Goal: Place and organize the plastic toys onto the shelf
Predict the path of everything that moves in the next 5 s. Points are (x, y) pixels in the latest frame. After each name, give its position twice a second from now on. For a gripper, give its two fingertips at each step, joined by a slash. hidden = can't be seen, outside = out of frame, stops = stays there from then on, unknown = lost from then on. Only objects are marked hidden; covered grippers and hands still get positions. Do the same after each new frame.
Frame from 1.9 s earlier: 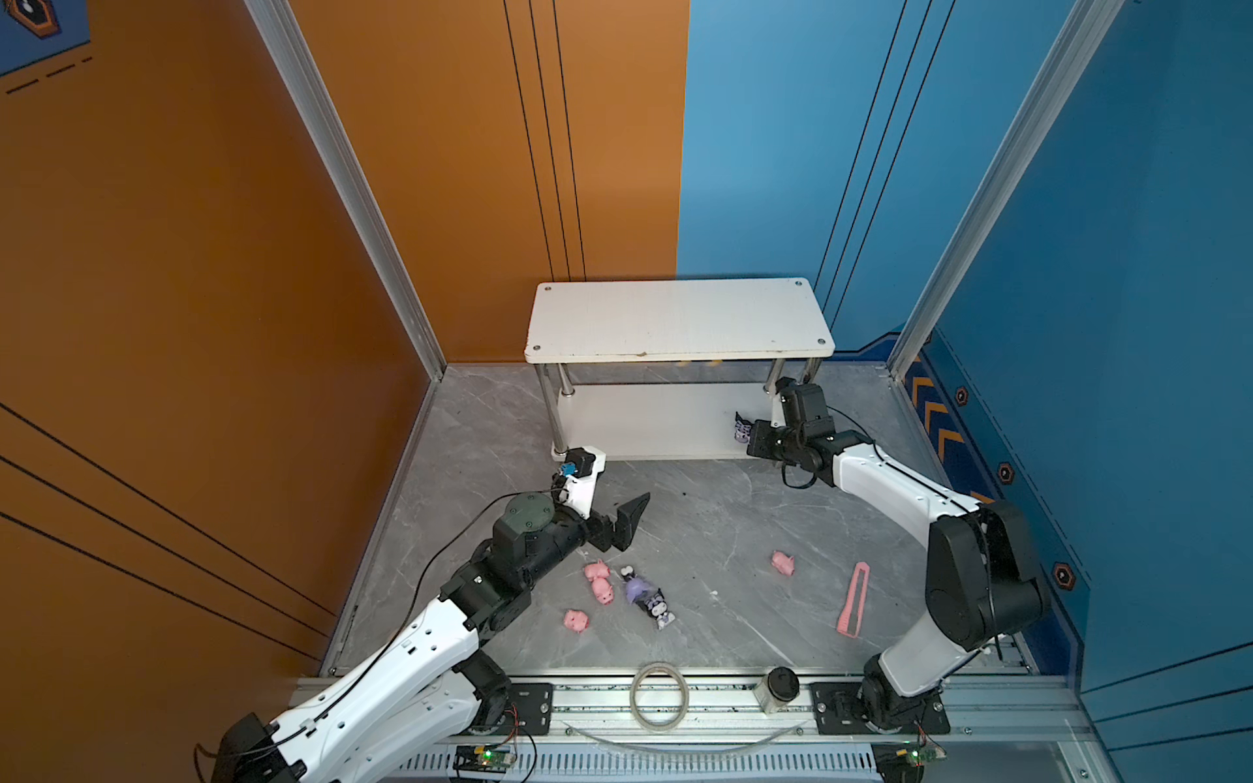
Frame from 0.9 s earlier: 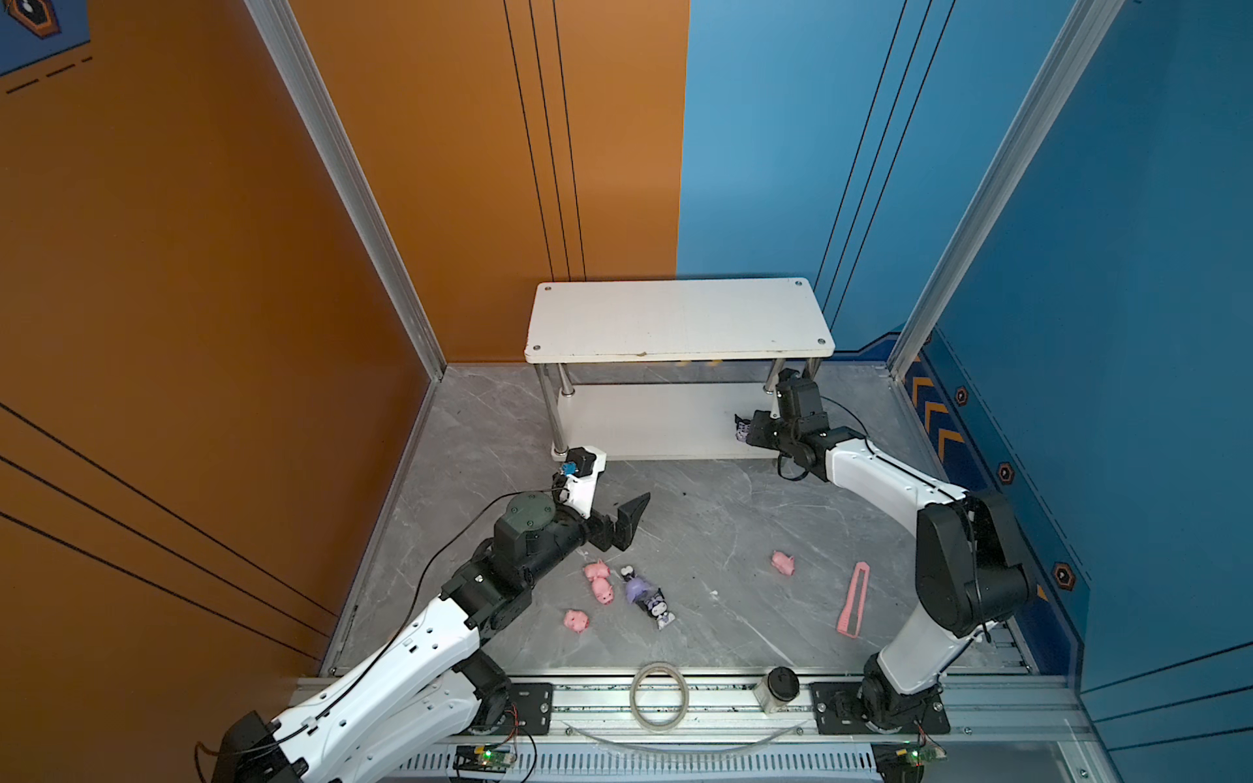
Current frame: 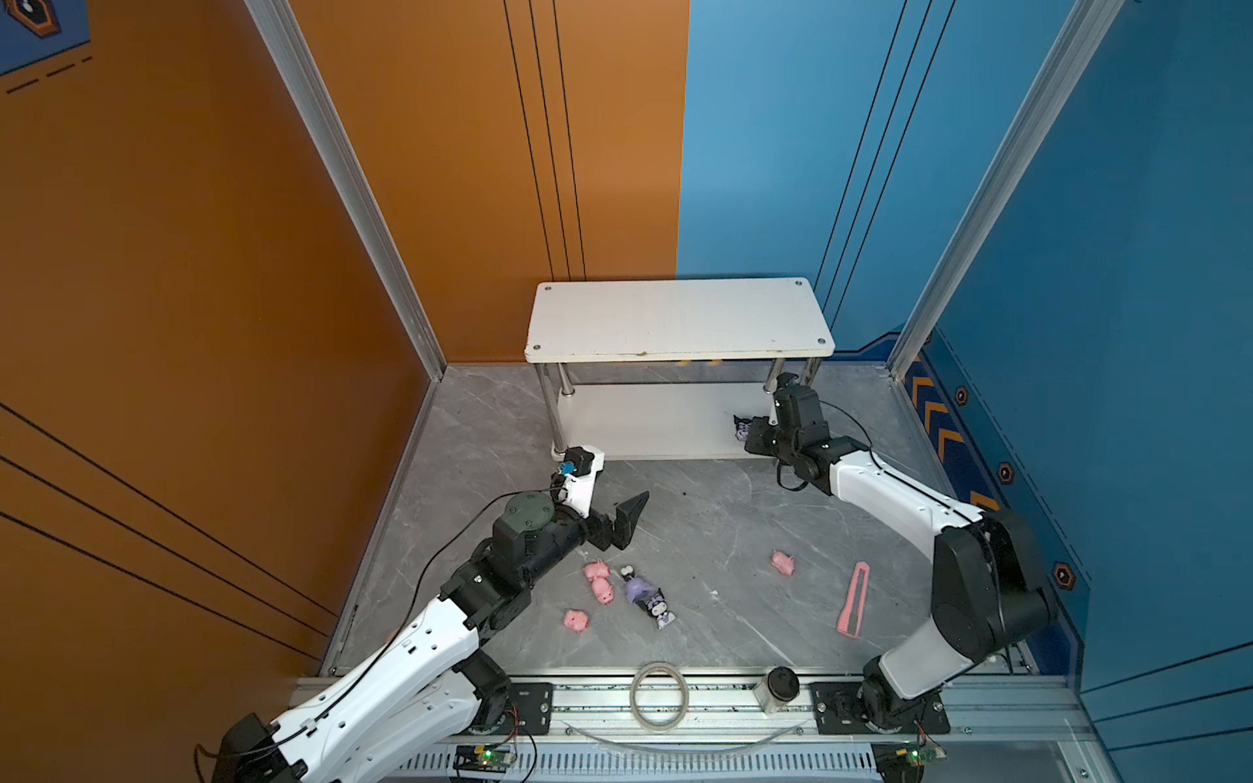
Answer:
robot's left gripper: (602, 469)/(646, 494) (596, 501)/(606, 504) (576, 537)/(583, 537) (575, 542)/(581, 542) (570, 537)/(579, 538) (569, 530)/(581, 531) stops
robot's right gripper: (755, 428)/(756, 429) (715, 499)/(716, 499) (639, 575)/(640, 574) (625, 569)/(625, 569) (621, 548)/(622, 548) (613, 559)/(647, 535) (617, 595)/(649, 570) (623, 581)/(642, 571) (651, 492)/(670, 484) (677, 459)/(695, 451) (688, 444)/(706, 437)

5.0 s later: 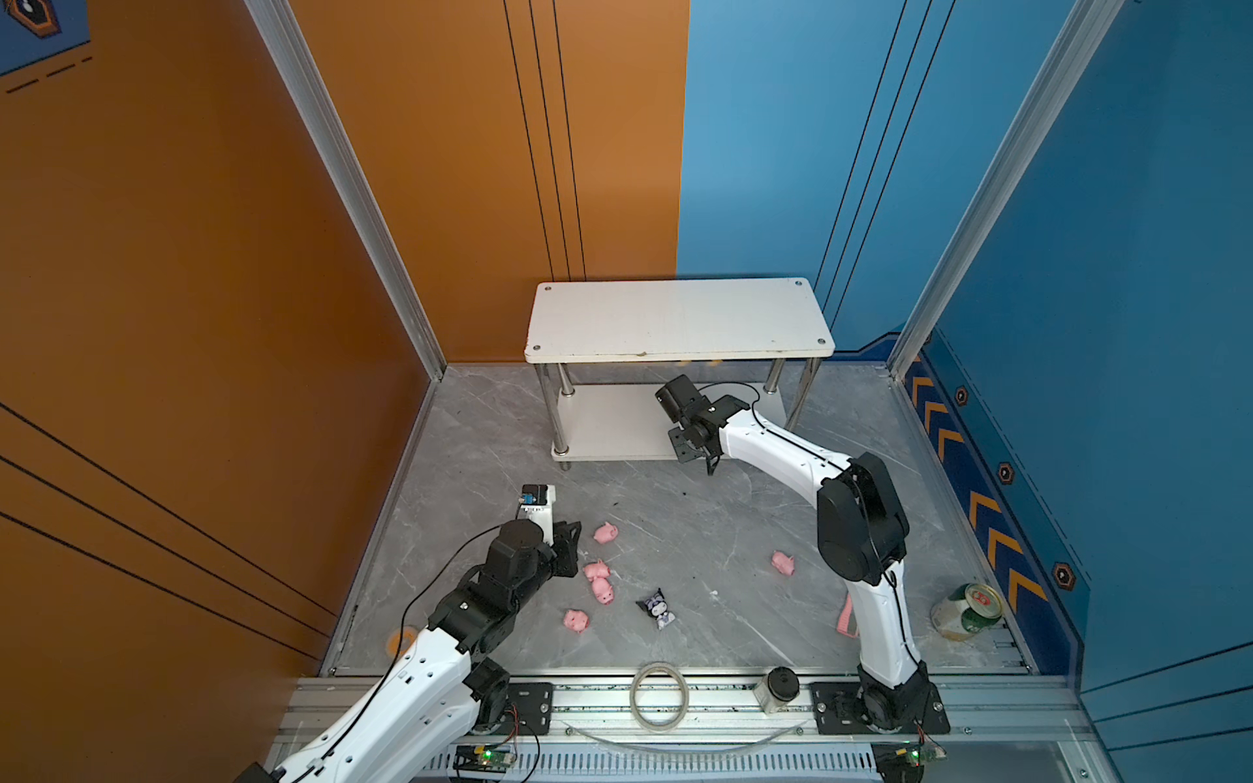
black and lilac figurine: (656, 607) (656, 607) (656, 607) (656, 607) (656, 607) (656, 607) hidden hidden hidden hidden (668, 527)
robot's left gripper: (566, 524)/(580, 525) (566, 524)/(580, 525) (563, 524)/(583, 525) (561, 523)/(585, 525) (559, 521)/(584, 523) (560, 523)/(585, 524) (565, 530)/(588, 529) (568, 532)/(594, 532) (567, 536)/(595, 536) (570, 532)/(600, 533) (626, 539)/(662, 567)
robot's right gripper: (688, 444)/(706, 437) (684, 441)/(702, 435) (679, 438)/(699, 432) (673, 440)/(704, 430) (671, 442)/(710, 430) (678, 488)/(716, 471) (676, 600)/(685, 591) (642, 626)/(670, 593) (643, 608)/(660, 592) (648, 591)/(666, 578) (656, 512)/(676, 507)

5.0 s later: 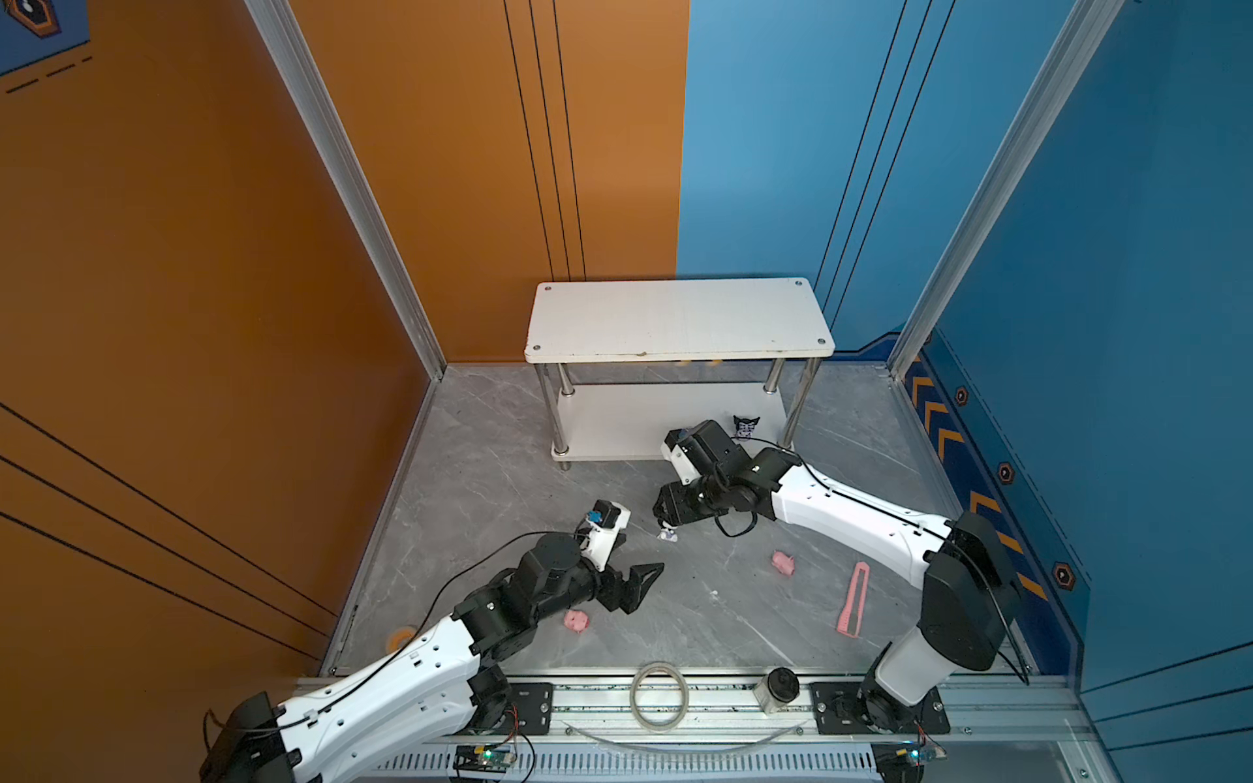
robot's left gripper: (626, 539)/(662, 567) (650, 526)/(679, 551) (660, 528)/(673, 538) (660, 527)/(673, 538) (657, 527)/(670, 539) (614, 499)/(653, 524) (556, 515)/(596, 530) stops
robot's right gripper: (656, 512)/(676, 507) (652, 511)/(671, 505) (649, 523)/(668, 516) (647, 524)/(669, 520) (648, 523)/(665, 522) (656, 488)/(676, 485) (627, 454)/(647, 446) (616, 429)/(636, 423) stops

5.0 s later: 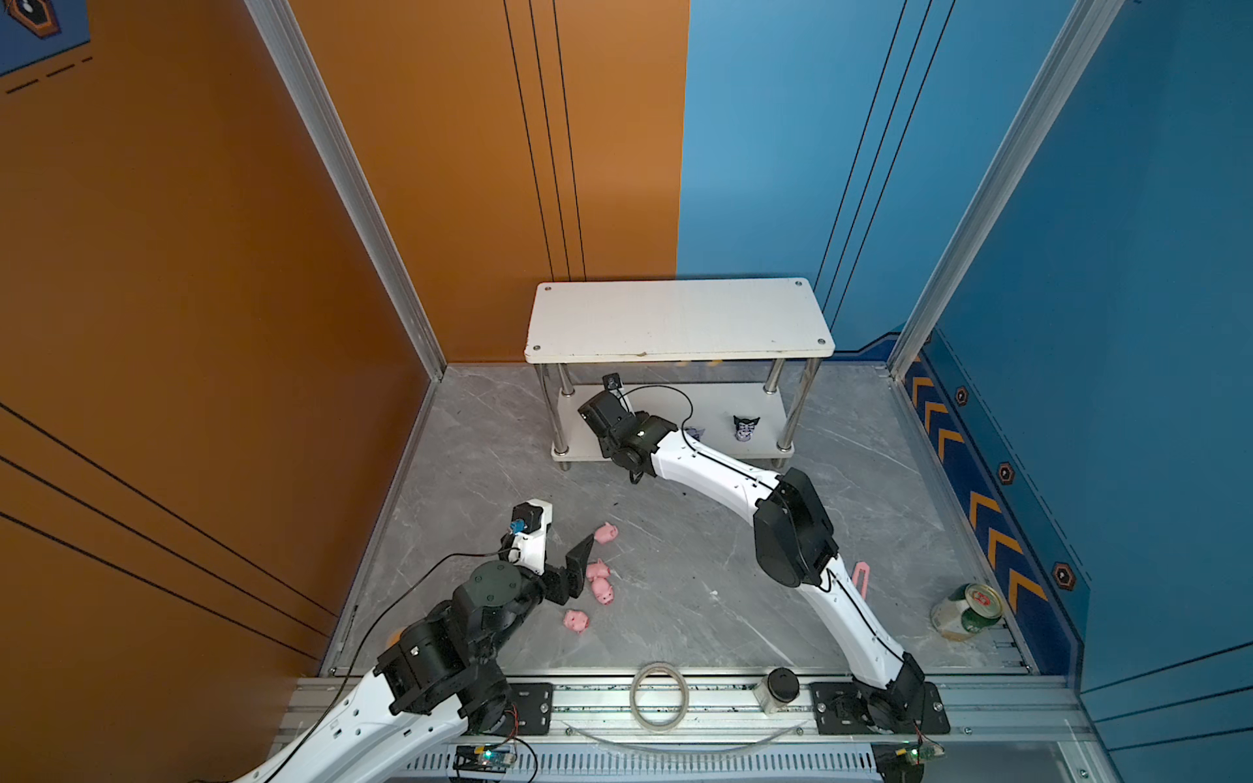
robot's right gripper: (614, 427)/(635, 422) (606, 434)/(634, 425) (612, 440)/(633, 432) (616, 439)/(630, 433) (616, 442)/(628, 435) (616, 443)/(626, 434) (623, 440)/(632, 431) (619, 447)/(640, 427) (624, 448)/(652, 426) (632, 452)/(645, 443) (620, 532)/(621, 532)

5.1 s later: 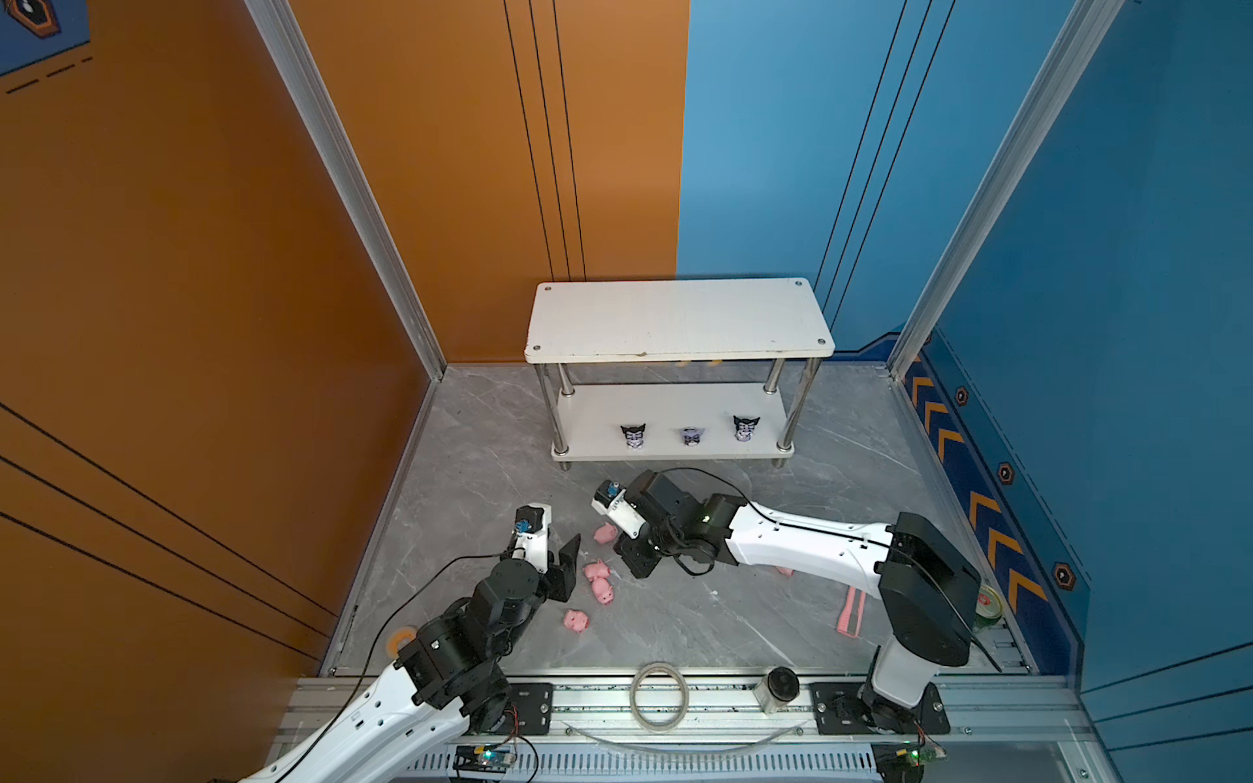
pink toy pig: (605, 532) (605, 532) (605, 532) (597, 527) (593, 525) hidden (624, 474) hidden hidden hidden hidden
robot's left gripper: (550, 532)/(579, 538) (541, 536)/(571, 535) (540, 527)/(569, 524) (546, 522)/(575, 519) (552, 520)/(581, 517) (552, 517)/(580, 515) (553, 518)/(582, 516) stops
robot's right gripper: (617, 549)/(618, 548) (621, 561)/(639, 540) (608, 548)/(624, 525) (606, 538)/(612, 529) (593, 542)/(610, 520) (597, 527)/(601, 522) (688, 426)/(695, 421) (831, 327)/(839, 326) (792, 331)/(799, 331) (787, 331)/(807, 332) (781, 332)/(815, 333)

